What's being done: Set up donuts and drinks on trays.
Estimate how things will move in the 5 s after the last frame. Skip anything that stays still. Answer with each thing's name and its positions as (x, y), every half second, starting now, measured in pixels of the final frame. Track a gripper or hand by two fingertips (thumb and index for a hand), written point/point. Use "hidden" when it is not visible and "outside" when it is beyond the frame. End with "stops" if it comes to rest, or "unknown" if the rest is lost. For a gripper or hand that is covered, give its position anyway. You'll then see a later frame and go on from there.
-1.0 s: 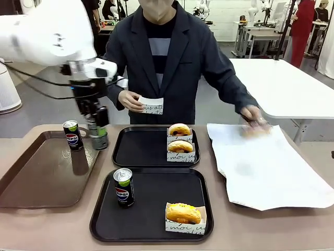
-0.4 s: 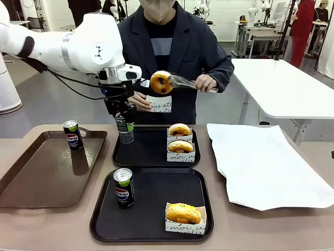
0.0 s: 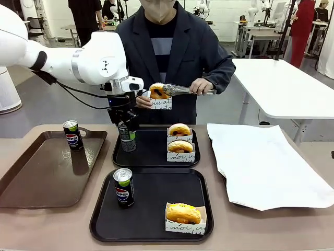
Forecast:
Pepsi can: (127, 136) (123, 135) (65, 137) (69, 140) (92, 140) (122, 138) (137, 139) stops
donut with dark icing: (160, 93) (162, 95) (173, 122) (184, 169) (186, 179) stops
white paper box with lettering: (159, 101) (162, 101) (175, 133) (184, 176) (186, 185) stops
metal tongs: (188, 90) (193, 84) (209, 83) (211, 84) (204, 84) (194, 83) (189, 82) (192, 83) (196, 86) (200, 89) (201, 90)
hand on the left: (150, 98)/(152, 104) (152, 97)/(154, 104) (160, 127)/(163, 138) (170, 163)/(168, 179) (144, 135)/(141, 142) outside outside outside outside outside outside
hand on the right: (193, 86)/(190, 93) (198, 84)/(199, 93) (204, 90)/(204, 95) (204, 88)/(204, 94) (197, 90)/(197, 96) (189, 91)/(187, 96) (184, 91)/(183, 96) (187, 92)/(185, 97) (191, 94)/(190, 99) (194, 94)/(194, 101) (195, 94)/(195, 102)
robot's left gripper: (133, 139)/(123, 135) (127, 138)/(118, 134) (70, 138)/(65, 132) (72, 142)/(67, 135) (84, 142)/(79, 136) (127, 141)/(120, 135) (144, 143)/(137, 137) (146, 142)/(136, 133) (143, 130)/(129, 122) (126, 139)/(108, 132) (128, 137)/(111, 130)

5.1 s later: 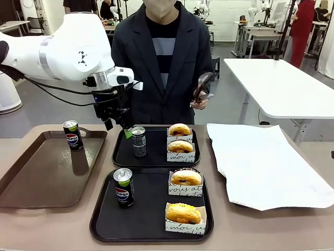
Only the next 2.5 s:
robot's left gripper: (129, 137)/(111, 130) (86, 100)/(67, 103) (41, 93)/(30, 109) (34, 102)/(33, 121) (34, 107)/(28, 131) (32, 111)/(24, 134)

